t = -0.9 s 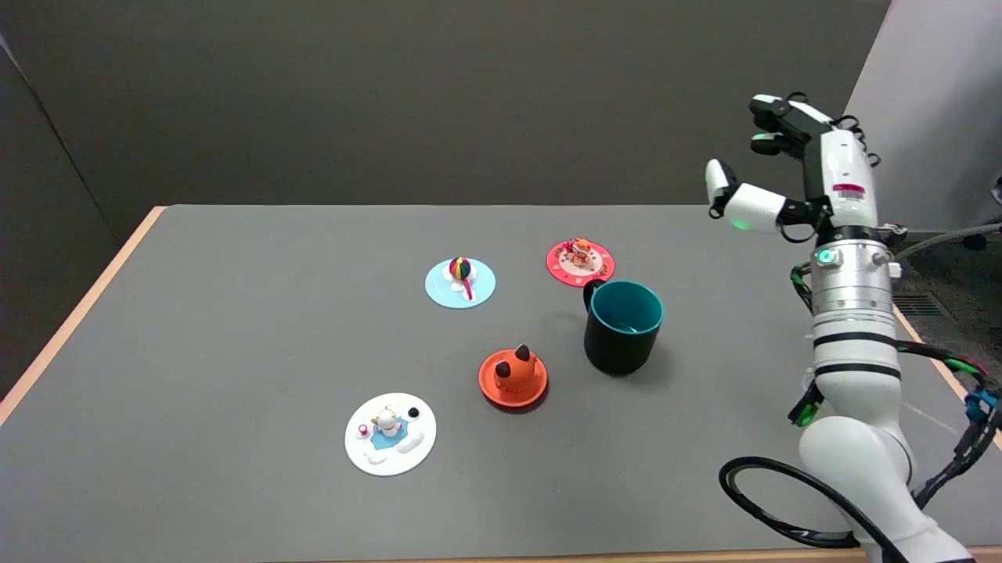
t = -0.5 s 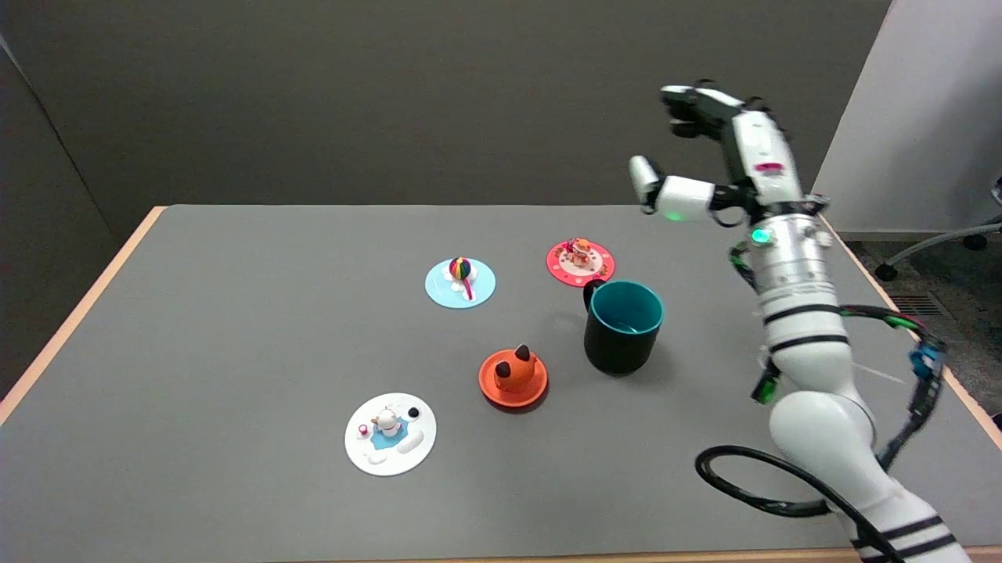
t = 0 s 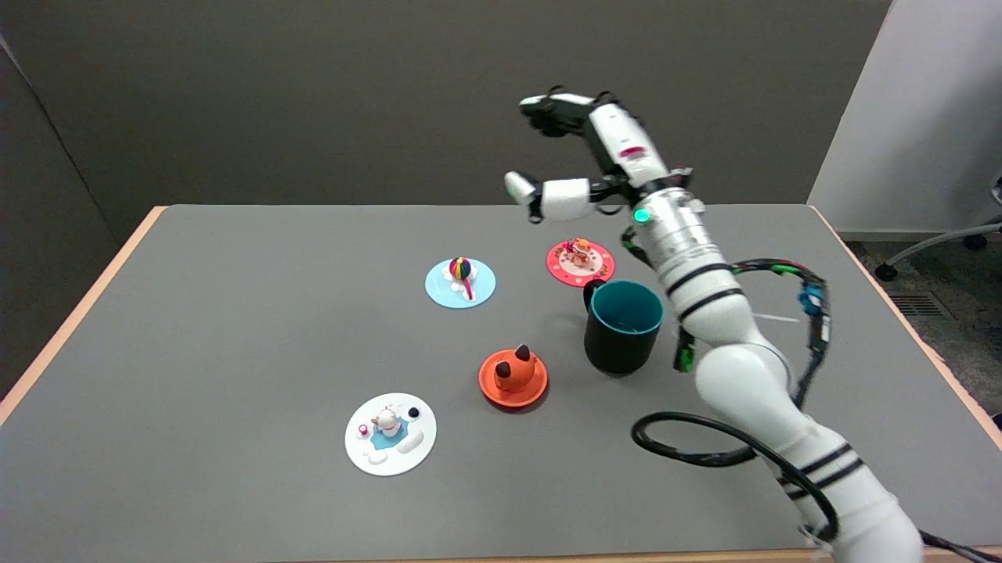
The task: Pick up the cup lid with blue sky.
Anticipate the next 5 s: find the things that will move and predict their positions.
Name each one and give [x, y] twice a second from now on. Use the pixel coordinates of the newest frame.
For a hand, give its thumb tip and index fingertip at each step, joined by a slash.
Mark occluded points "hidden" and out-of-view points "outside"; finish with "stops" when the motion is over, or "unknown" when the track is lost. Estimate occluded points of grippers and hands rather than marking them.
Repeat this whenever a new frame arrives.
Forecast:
five-fingered robot hand: [509, 175]/[521, 105] [460, 195]/[474, 135] [478, 195]/[492, 150] [469, 219]/[478, 172] [460, 242]/[464, 193] [443, 267]/[444, 217] [440, 276]/[437, 223] [437, 286]/[430, 230] [447, 284]/[441, 233] [454, 286]/[452, 241] [455, 286]/[456, 251]

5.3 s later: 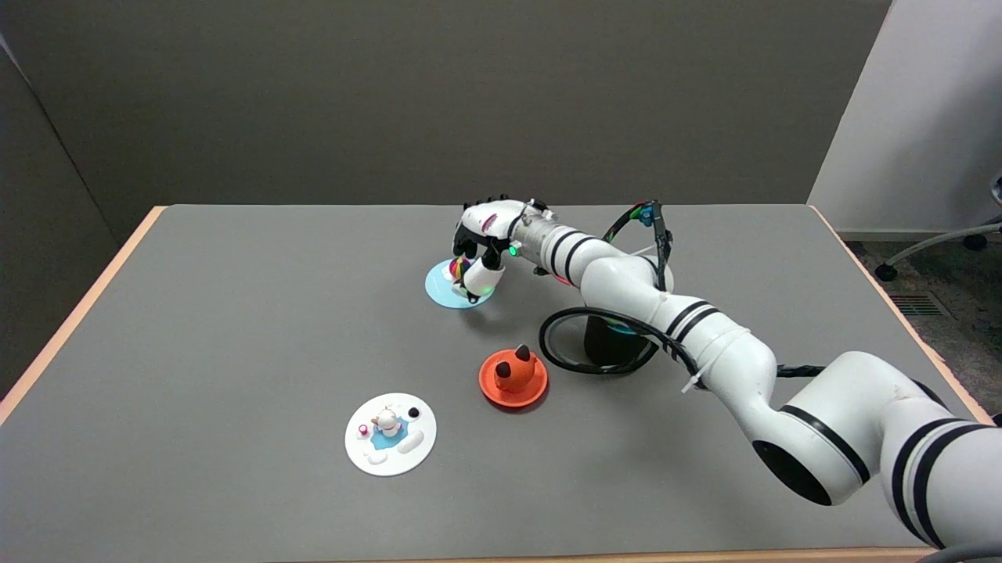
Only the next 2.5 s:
light blue cup lid with balloon: [460, 281] [460, 281] [460, 283] [462, 284] [464, 282] [457, 252]
five-fingered robot hand: [454, 286]/[457, 257] [454, 285]/[457, 259] [455, 286]/[459, 262] [458, 287]/[462, 264] [459, 284]/[464, 261] [454, 257]/[456, 230]

